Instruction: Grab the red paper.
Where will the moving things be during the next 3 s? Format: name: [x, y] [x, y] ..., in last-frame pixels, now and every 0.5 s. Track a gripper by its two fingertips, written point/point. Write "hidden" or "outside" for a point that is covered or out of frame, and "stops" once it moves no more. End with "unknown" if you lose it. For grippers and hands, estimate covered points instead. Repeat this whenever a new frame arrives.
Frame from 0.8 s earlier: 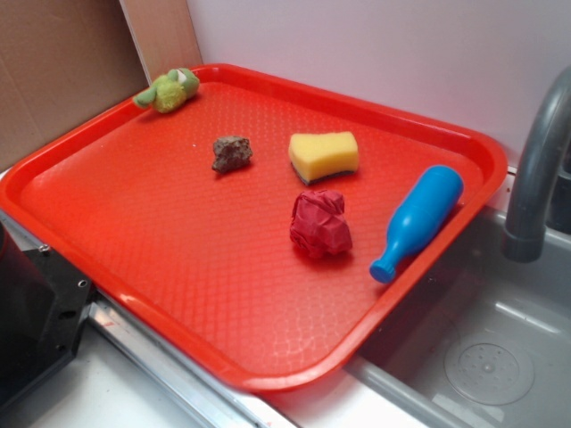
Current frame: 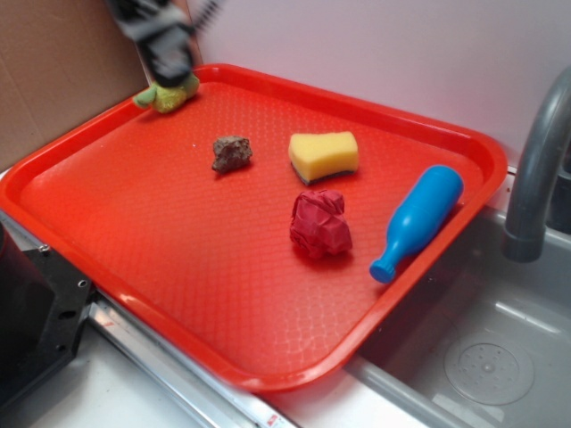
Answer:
crumpled red paper: [320, 224] [320, 224] [320, 224] [320, 225] [320, 231] [321, 235] [321, 237]
robot's right gripper: [148, 32]/[175, 67] [193, 214]/[181, 292] [263, 185]/[266, 247] [315, 131]/[328, 175] [333, 189]/[338, 242] [330, 214]/[334, 264] [329, 216]/[333, 259]

